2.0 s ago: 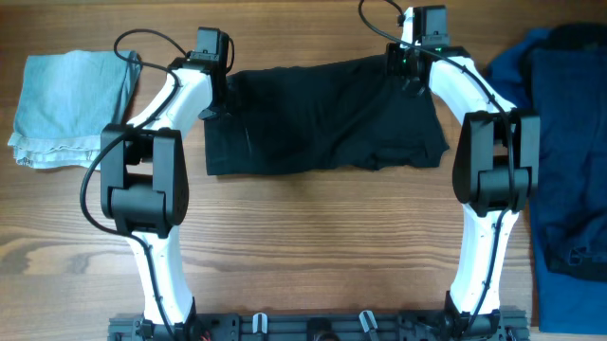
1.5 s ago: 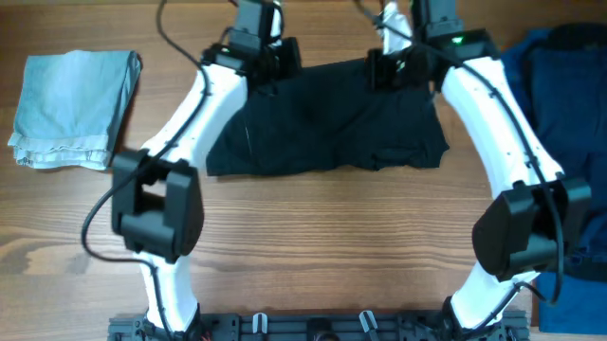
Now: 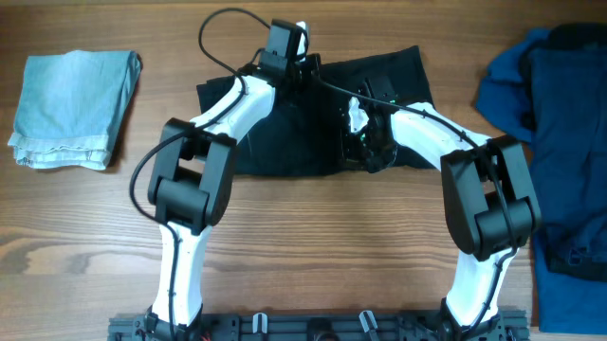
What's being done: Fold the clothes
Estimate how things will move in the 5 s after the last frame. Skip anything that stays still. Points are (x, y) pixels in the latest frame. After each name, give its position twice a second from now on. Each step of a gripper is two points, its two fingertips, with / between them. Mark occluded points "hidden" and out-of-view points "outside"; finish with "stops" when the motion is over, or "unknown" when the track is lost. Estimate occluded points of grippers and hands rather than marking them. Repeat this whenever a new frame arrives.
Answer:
black shorts: (323, 117) (323, 117) (323, 117) (323, 117) (323, 117) (323, 117) (323, 117) (323, 117) (323, 117) (321, 117) (338, 113)
robot's left gripper: (320, 70)/(320, 70) (317, 58)/(317, 58) (311, 61)/(311, 61) (306, 62)/(306, 62) (311, 52)/(311, 52) (311, 66)/(311, 66) (285, 52)/(285, 52) (285, 95)/(305, 90) (283, 106)/(302, 102) (283, 108)/(302, 104) (284, 103)/(303, 99)
robot's right gripper: (335, 164)/(335, 164) (324, 134)/(324, 134) (328, 146)/(328, 146) (320, 106)/(320, 106) (324, 119)/(324, 119) (335, 167)/(336, 167) (370, 110)/(381, 112) (433, 97)/(459, 100) (413, 107)/(432, 106) (411, 105)/(423, 105) (420, 90)/(420, 90)

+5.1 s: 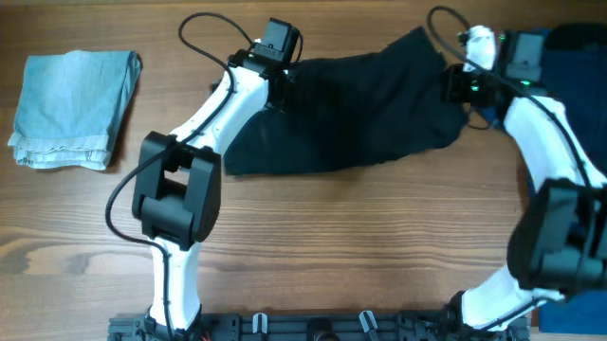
black shorts: (342, 112) (360, 110) (334, 113) (309, 117) (283, 120) (285, 122) (285, 122) (285, 122) (281, 116) stops
robot's left gripper: (282, 99)/(301, 95) (249, 87)/(250, 87) (212, 94)/(212, 94) (197, 106)/(198, 105) (197, 109)/(198, 108) (235, 95)/(235, 95) (260, 86)/(296, 102) (261, 86)/(291, 105) (236, 58)/(248, 63) (261, 47)/(261, 47) (244, 71)/(244, 71)
robot's right gripper: (438, 77)/(439, 77) (450, 73)/(450, 74) (370, 78)/(370, 78) (288, 93)/(289, 93) (229, 96)/(249, 95) (317, 79)/(319, 79) (341, 104)/(359, 104) (384, 101)/(402, 104) (384, 100)/(401, 103) (324, 101)/(325, 101) (280, 146)/(280, 146)

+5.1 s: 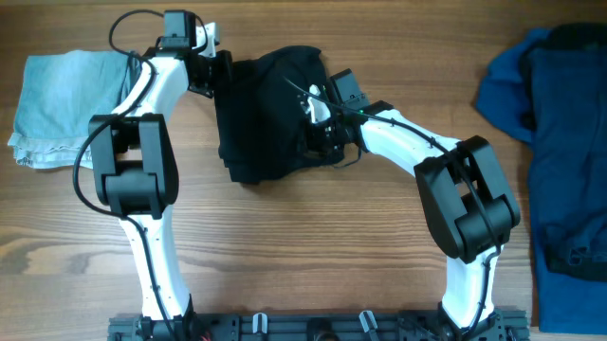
black shorts: (277, 115) (272, 114) (278, 114) (281, 114) (285, 113) (278, 102) (230, 66) (149, 66) (86, 79) (84, 87) (81, 93)
robot's left gripper: (237, 74)/(237, 74) (216, 39)/(225, 36) (204, 103)/(242, 88) (222, 125)/(258, 112) (247, 125)/(251, 124) (239, 100)/(240, 100) (198, 55)/(199, 55) (113, 37)/(114, 37) (21, 119)/(45, 92) (13, 76)/(13, 76) (87, 137)/(87, 137)
robot's right gripper: (286, 150)/(286, 150) (297, 154)/(297, 154) (304, 114)/(307, 115) (318, 108)/(318, 108) (318, 110)/(318, 110) (358, 80)/(375, 84) (357, 85)/(393, 96) stops

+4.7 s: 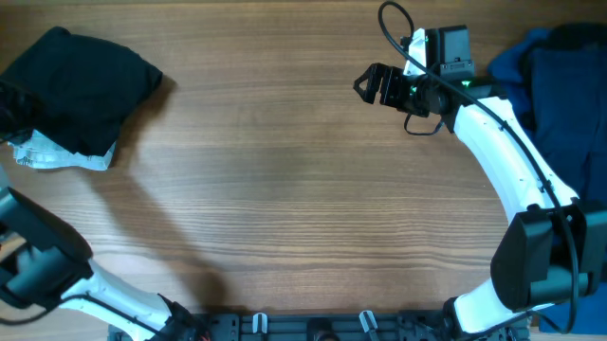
robot's left gripper: (47, 102)/(47, 102) (89, 134)/(89, 134) (121, 55)/(121, 54) (188, 63)/(225, 37) (187, 63)/(224, 38) (187, 63)/(224, 38) (187, 64)/(224, 38) (187, 64)/(224, 38) (187, 64)/(224, 38) (187, 64)/(224, 39) (142, 137)/(189, 120)
robot's right gripper: (357, 85)/(393, 96) (357, 85)/(393, 96) (369, 76)/(408, 87) (415, 69)/(457, 85) (420, 67)/(463, 84) (580, 147)/outside (481, 161)/(526, 170) (448, 165)/(487, 170) (434, 171)/(478, 174) stops

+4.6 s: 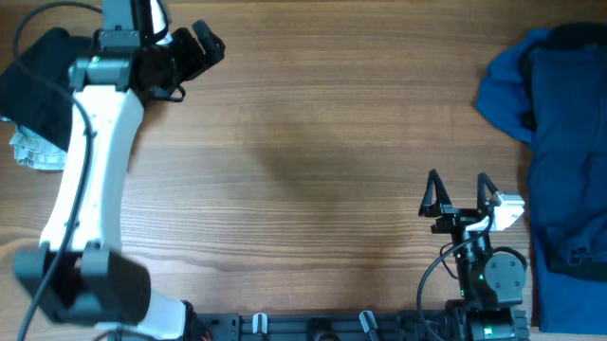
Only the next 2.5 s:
robot's left gripper: (184, 72)/(222, 45) (157, 176)/(201, 164) (166, 170)/(209, 168) (169, 181)/(215, 182) (164, 178)/(215, 183) (164, 178)/(215, 183)

